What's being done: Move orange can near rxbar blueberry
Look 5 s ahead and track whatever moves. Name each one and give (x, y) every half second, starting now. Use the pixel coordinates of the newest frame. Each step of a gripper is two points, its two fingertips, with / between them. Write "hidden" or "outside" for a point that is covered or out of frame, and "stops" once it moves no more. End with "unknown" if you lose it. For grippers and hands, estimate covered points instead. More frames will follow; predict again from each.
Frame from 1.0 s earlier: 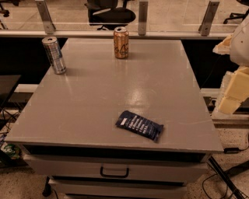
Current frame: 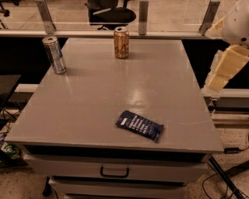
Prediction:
orange can: (121, 42) (121, 42) (121, 42) (121, 42) (121, 42) (121, 42) (121, 42) (121, 42) (121, 42) (125, 39) (128, 36)
robot gripper: (207, 93)/(207, 34) (178, 62)/(189, 14) (152, 43)/(167, 6) (134, 40)/(145, 14) (122, 39)/(132, 19) (114, 41)/(124, 22) (108, 42)/(119, 25) (108, 44)/(118, 27) (111, 43)/(118, 30) (116, 40)/(122, 28) (122, 36)/(126, 26)

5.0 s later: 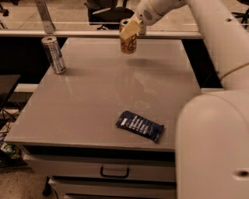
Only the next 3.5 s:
orange can: (128, 36) (133, 42) (138, 57) (143, 69) (147, 80) (144, 89) (141, 87) (139, 86)
robot gripper: (122, 36)/(126, 26) (128, 43)/(131, 30) (134, 59)/(136, 40) (141, 73)/(140, 51) (146, 84)/(142, 61) (143, 93)/(139, 69) (139, 91)/(136, 69) (137, 89)/(135, 68)

